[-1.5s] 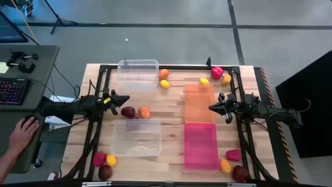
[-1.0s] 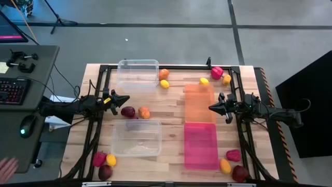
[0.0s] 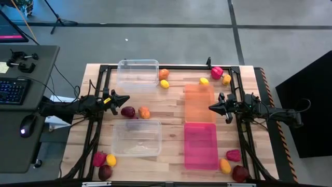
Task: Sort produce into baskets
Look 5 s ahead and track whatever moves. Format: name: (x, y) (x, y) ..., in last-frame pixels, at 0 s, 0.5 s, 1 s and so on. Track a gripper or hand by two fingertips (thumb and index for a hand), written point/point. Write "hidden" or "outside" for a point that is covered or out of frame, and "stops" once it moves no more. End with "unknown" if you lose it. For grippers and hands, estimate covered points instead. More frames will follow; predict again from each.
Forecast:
robot's left gripper: (130, 97)/(130, 97) (130, 97)/(130, 97) (117, 79)/(117, 79) (153, 85)/(153, 85) (145, 99)/(146, 100) (147, 101)/(144, 109) (150, 101)/(144, 108) (149, 106)/(142, 111) (150, 107)/(143, 113) stops

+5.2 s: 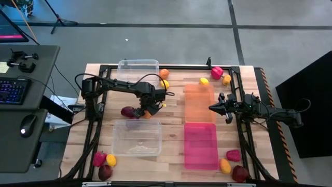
orange fruit: (146, 113) (146, 94) (146, 75) (148, 70) (150, 74) (151, 77) stops
hand on the left: outside outside outside outside outside outside outside (157, 183)/(151, 173) (158, 179)/(153, 165) (157, 177)/(152, 162) (156, 177)/(150, 163)
robot's left gripper: (149, 110)/(143, 115) (154, 106)/(151, 110) (156, 74)/(155, 80) (139, 62)/(142, 67) (138, 62)/(142, 70) (138, 61)/(145, 71) (161, 58)/(169, 66) (170, 59)/(175, 69) (168, 64)/(170, 75) (165, 65)/(167, 76) (162, 69)/(164, 80)

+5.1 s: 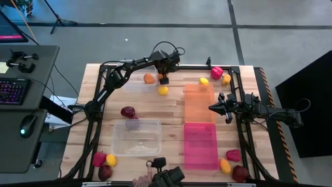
orange fruit: (162, 74) (163, 75) (171, 66) (173, 59) (156, 57) (144, 68) (141, 77) (136, 82) (133, 83) stops
hand on the left: (156, 178)/(149, 164) (157, 178)/(150, 166) (160, 180)/(154, 169) (162, 182)/(158, 172) outside outside outside outside outside outside outside
robot's left gripper: (162, 69)/(164, 80) (164, 71)/(165, 78) (170, 68)/(171, 73) (173, 52)/(175, 57) (153, 55)/(156, 60) (141, 68)/(145, 71) (138, 69)/(143, 76) (140, 64)/(146, 74) (143, 60)/(143, 66) (143, 68)/(143, 75) (123, 62)/(121, 70)
robot's right gripper: (209, 108)/(209, 108) (209, 108)/(209, 108) (209, 108)/(209, 108) (209, 108)/(209, 108) (209, 108)/(209, 108) (209, 108)/(209, 108) (209, 108)/(209, 108) (209, 108)/(209, 108) (210, 102)/(210, 102) (221, 83)/(221, 83) (196, 87)/(196, 87)

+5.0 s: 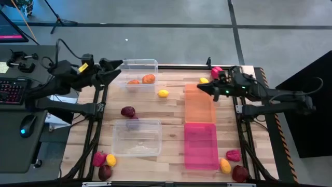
yellow-orange mango: (225, 166) (225, 166) (225, 166) hidden hidden hidden hidden (210, 144) (189, 111) (197, 100) (203, 93)
robot's left gripper: (123, 62)/(121, 70) (117, 69)/(114, 78) (114, 71)/(112, 79) (114, 70)/(111, 77) (114, 70)/(111, 76) (114, 69)/(111, 76) (114, 68)/(111, 74) (113, 67)/(111, 73) (110, 62)/(111, 68) (111, 63)/(112, 68) (113, 64)/(116, 69)
robot's right gripper: (196, 87)/(196, 87) (204, 129)/(208, 126) (224, 160)/(230, 151) (229, 170)/(236, 161) (225, 173)/(234, 165) (222, 173)/(230, 165) (229, 173)/(233, 168) (206, 149)/(209, 144) (162, 104)/(164, 99) (180, 101)/(183, 96) (196, 97)/(201, 95)

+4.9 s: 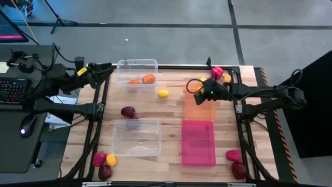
yellow-orange mango: (204, 92) (198, 98) (192, 105) stops
dark pink bell pepper: (233, 155) (233, 155) (233, 155) (233, 155) hidden (234, 155) (225, 147) (216, 139) (204, 136) (203, 138) (199, 137)
robot's left gripper: (113, 64)/(115, 69) (114, 64)/(117, 69) (114, 63)/(117, 69) (114, 63)/(117, 69) (114, 63)/(117, 69) (114, 63)/(117, 68) (114, 63)/(117, 68) (113, 62)/(117, 68) (113, 61)/(117, 67) (113, 62)/(117, 68) (105, 58)/(106, 64)
robot's right gripper: (195, 95)/(199, 93) (194, 101)/(202, 98) (194, 108)/(199, 106) (221, 149)/(227, 143) (229, 161)/(235, 152) (231, 160)/(235, 149) (231, 161)/(235, 150) (231, 148)/(234, 141) (201, 140)/(205, 133) (201, 144)/(207, 137) (199, 145)/(208, 140)

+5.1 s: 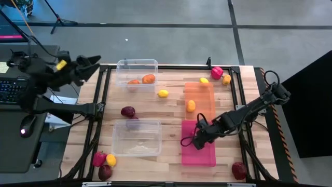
bright pink bell pepper: (217, 73) (217, 73) (217, 73) (217, 73) (217, 73) (216, 70) (206, 74) (201, 126) (196, 139) (191, 152) (192, 153)
robot's left gripper: (102, 57)/(101, 64) (105, 60)/(106, 68) (114, 53)/(122, 58) (122, 51)/(131, 54) (122, 50)/(130, 53) (120, 46)/(128, 49) (122, 43)/(128, 46) (135, 74)/(134, 84) (140, 88)/(140, 96) (145, 88)/(146, 95) (146, 89)/(147, 96)
robot's right gripper: (195, 145)/(203, 140) (185, 98)/(195, 95) (209, 62)/(219, 61) (212, 69)/(222, 67) (212, 75)/(220, 72) (213, 69)/(220, 67) (199, 74)/(203, 71) (198, 127)/(202, 124) (196, 150)/(202, 146) (195, 157)/(200, 149) (208, 154)/(213, 146)

